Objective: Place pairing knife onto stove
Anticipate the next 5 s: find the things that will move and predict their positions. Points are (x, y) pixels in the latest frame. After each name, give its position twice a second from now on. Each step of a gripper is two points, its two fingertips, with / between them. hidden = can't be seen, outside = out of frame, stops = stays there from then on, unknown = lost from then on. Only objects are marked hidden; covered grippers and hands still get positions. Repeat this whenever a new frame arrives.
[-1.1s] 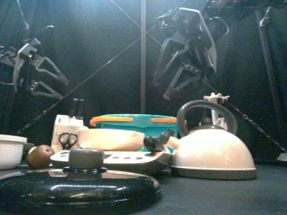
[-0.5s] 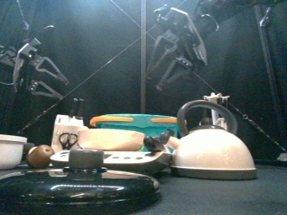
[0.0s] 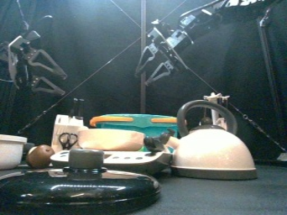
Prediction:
white pot: (6, 152) (6, 152) (6, 152) (6, 152) (6, 152) (14, 148) (19, 129) (18, 128) (9, 149) stops
brown toy kiwi: (40, 157) (40, 157) (40, 157) (40, 157) (40, 157) (50, 157) stops
left gripper: (66, 78)/(64, 94) (30, 113)/(35, 116) (22, 124)/(26, 125) (13, 134)/(16, 135) (4, 145)/(7, 144) (8, 141)/(12, 140) (16, 125)/(20, 124) (12, 124)/(17, 124) (7, 138)/(14, 138) (24, 118)/(38, 132) (66, 96)/(62, 97)
right gripper: (136, 75)/(146, 85) (133, 76)/(141, 87) (137, 82)/(144, 92) (141, 88)/(147, 98) (144, 95)/(150, 103) (146, 97)/(152, 105) (148, 96)/(155, 103) (152, 98)/(158, 105) (153, 100)/(160, 107) (154, 101)/(161, 108) (158, 100)/(163, 107)

